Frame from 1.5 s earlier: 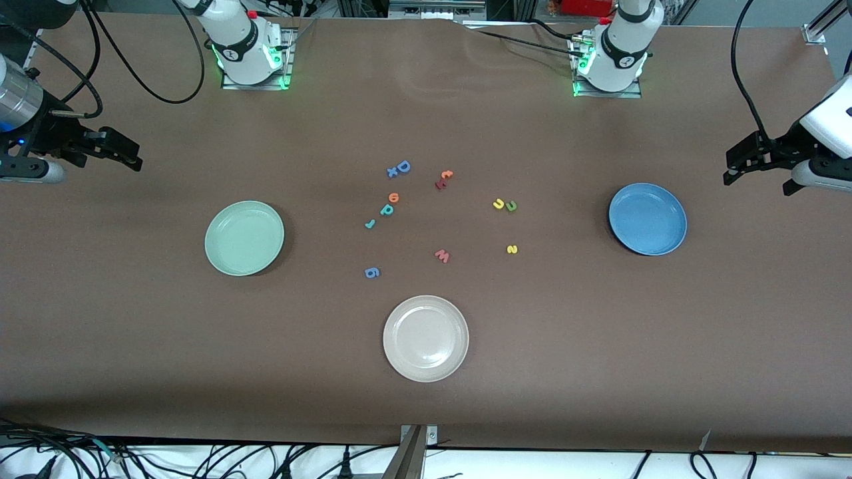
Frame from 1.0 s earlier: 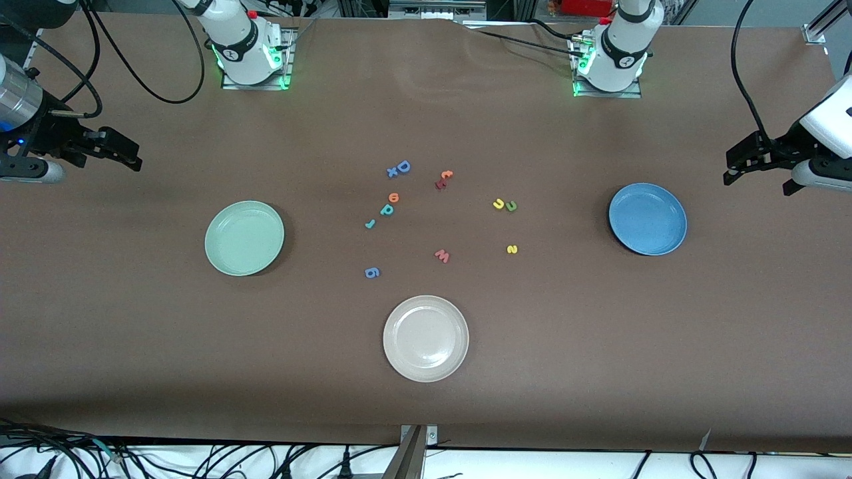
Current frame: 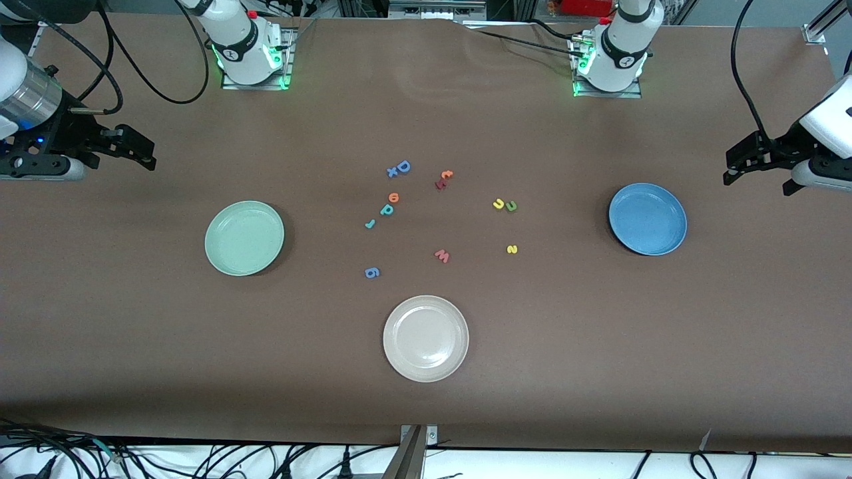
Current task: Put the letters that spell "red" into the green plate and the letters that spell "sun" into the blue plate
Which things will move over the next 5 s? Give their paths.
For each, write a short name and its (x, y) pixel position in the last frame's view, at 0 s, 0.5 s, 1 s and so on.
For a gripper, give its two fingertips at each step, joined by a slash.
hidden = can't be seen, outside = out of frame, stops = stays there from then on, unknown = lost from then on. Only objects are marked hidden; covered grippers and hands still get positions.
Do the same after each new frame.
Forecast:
robot's left gripper: (727, 180)/(783, 187) (727, 180)/(783, 187) (727, 180)/(784, 187) (727, 180)/(784, 187) (727, 180)/(783, 187) (715, 177)/(770, 185) (701, 177)/(752, 186) (654, 174)/(702, 179) (576, 175)/(621, 174) (549, 214)/(586, 211) (522, 230)/(553, 221)
robot's right gripper: (100, 164)/(151, 166) (101, 166)/(152, 167) (141, 177)/(191, 175) (216, 192)/(262, 190) (297, 197)/(338, 200) (332, 211)/(362, 220) (351, 213)/(373, 226) (358, 215)/(376, 228) (371, 219)/(372, 220) (368, 217)/(374, 221) (363, 216)/(375, 224)

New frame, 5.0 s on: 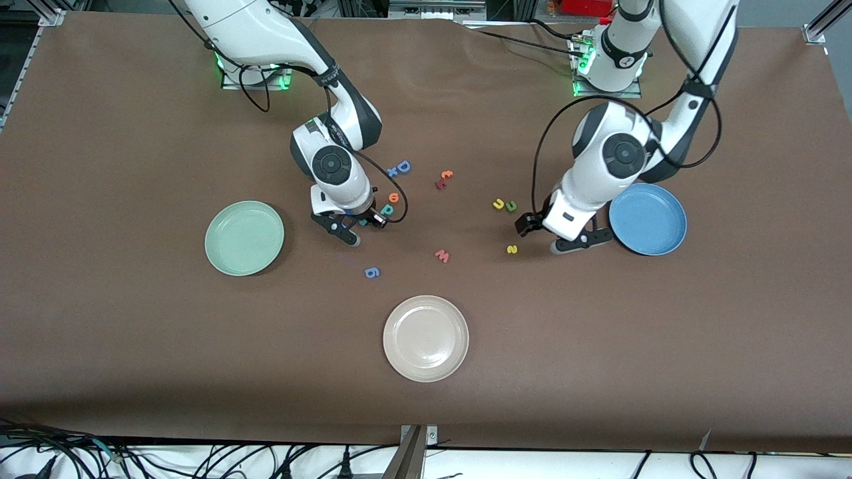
teal letter r: (365, 222) (362, 223) (359, 225) hidden hidden hidden hidden (261, 236) stops
robot's left gripper: (523, 229)/(555, 221) (512, 247)/(542, 234) (512, 249)/(540, 235) (504, 247)/(531, 235) (505, 247)/(533, 237) (508, 246)/(527, 239) (510, 245)/(520, 241) (513, 246)/(522, 243) (560, 255)/(571, 253) (628, 238)/(640, 239) (658, 213)/(670, 215)
robot's right gripper: (363, 216)/(375, 224) (363, 216)/(373, 222) (365, 219)/(368, 221) (321, 220)/(324, 222) (261, 225)/(265, 226) (254, 224)/(276, 227) (307, 209)/(340, 219) (352, 200)/(381, 216) (374, 202)/(395, 216) (380, 205)/(394, 214) (378, 210)/(386, 214)

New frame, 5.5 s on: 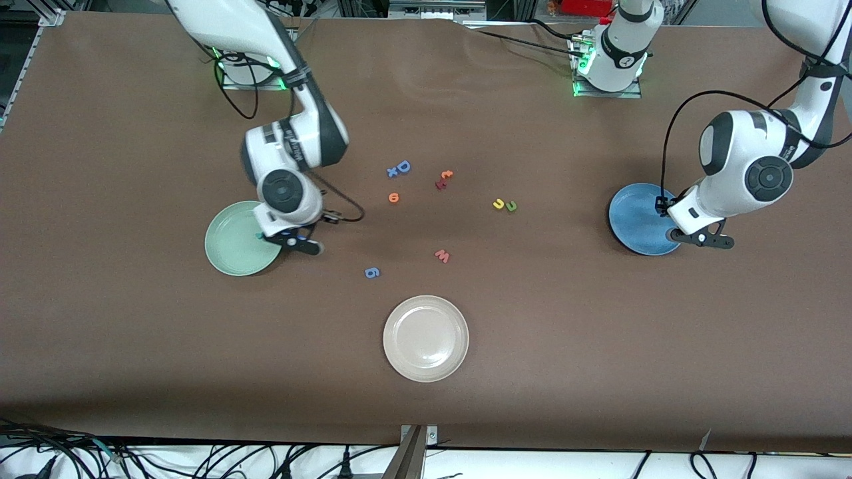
robot's left gripper: (668, 202)/(679, 204) (659, 208)/(673, 210) (643, 212)/(671, 215) (605, 206)/(644, 205) (545, 188)/(583, 193) (542, 189)/(571, 214) (522, 193)/(545, 220) (518, 190)/(537, 218) (514, 190)/(532, 217) (510, 188)/(525, 214) (510, 190)/(522, 214)
robot's right gripper: (312, 213)/(322, 216) (244, 218)/(255, 220) (245, 212)/(280, 217) (315, 197)/(347, 210) (367, 196)/(392, 211) (380, 193)/(401, 208) (386, 194)/(399, 201) (362, 198)/(371, 202) (281, 212)/(292, 213) (243, 224)/(256, 224) (237, 226)/(274, 224)

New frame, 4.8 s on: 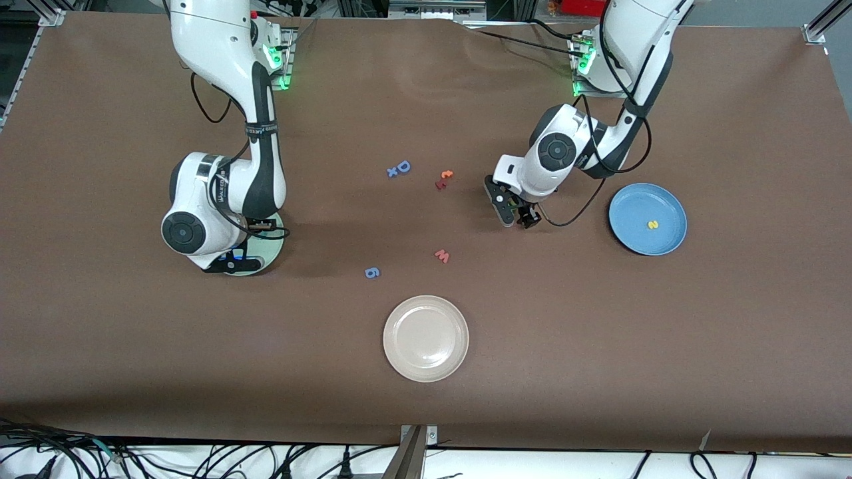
green letter u: hidden (513, 209) hidden hidden hidden hidden hidden hidden (631, 218) stops
robot's left gripper: (510, 189)/(523, 214) (510, 192)/(522, 216) (512, 199)/(518, 212) (527, 211)/(532, 220) (600, 227)/(607, 235) (636, 211)/(645, 218) (632, 201)/(649, 213) (588, 203)/(607, 215) (513, 179)/(534, 188) (489, 188)/(508, 200) (494, 191)/(511, 205)
robot's right gripper: (241, 224)/(267, 224) (230, 230)/(269, 227) (245, 217)/(285, 211) (198, 213)/(240, 207) (91, 159)/(141, 157) (85, 153)/(140, 151) (78, 154)/(131, 152) (75, 165)/(128, 164) (83, 172)/(135, 171) (77, 173)/(129, 173) (72, 178)/(124, 178)

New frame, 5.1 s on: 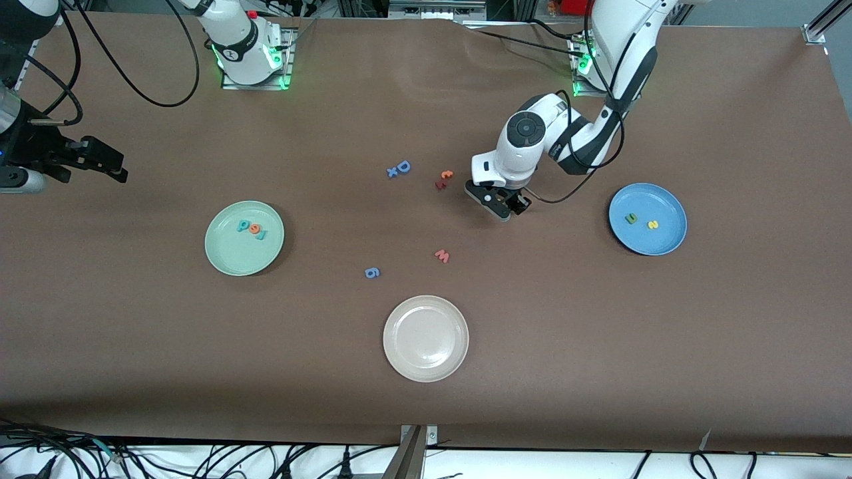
yellow letter n: (501, 202) (501, 202) (501, 202) hidden hidden hidden hidden (639, 213) stops
robot's left gripper: (494, 191)/(512, 204) (495, 189)/(512, 203) (498, 193)/(508, 202) (505, 201)/(512, 207) (594, 222)/(602, 229) (649, 204)/(657, 210) (642, 196)/(656, 205) (665, 222)/(703, 242) (689, 205)/(735, 223) (686, 185)/(734, 199) (707, 175)/(758, 185)

